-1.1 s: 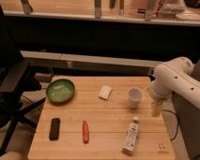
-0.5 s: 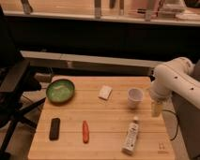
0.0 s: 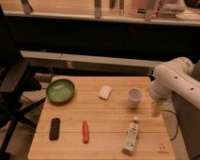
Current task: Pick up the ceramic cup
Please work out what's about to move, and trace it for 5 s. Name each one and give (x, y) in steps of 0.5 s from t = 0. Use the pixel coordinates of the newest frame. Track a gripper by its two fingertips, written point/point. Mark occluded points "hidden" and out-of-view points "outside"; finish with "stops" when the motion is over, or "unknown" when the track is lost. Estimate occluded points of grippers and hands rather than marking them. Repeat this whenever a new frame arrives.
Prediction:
robot's right gripper: (155, 116)/(149, 93) (152, 114)/(145, 92) (151, 113)/(143, 92) (148, 113)/(139, 92) (146, 112)/(136, 93) (144, 113)/(134, 94) (143, 114)/(133, 95) (143, 113)/(133, 96) (140, 110)/(135, 100) (137, 105)/(137, 104) (137, 103)/(136, 102)

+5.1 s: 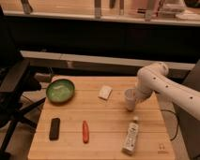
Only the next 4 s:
white ceramic cup: (132, 99) (130, 97) (129, 95) (129, 94) (128, 93) (126, 92) (125, 90) stops
robot's right gripper: (137, 103)/(136, 101) (136, 101)/(135, 99) (136, 99)/(135, 98) (135, 97)/(134, 96) (134, 96)/(133, 95) (133, 94)/(132, 93) (133, 94)/(132, 92) stops

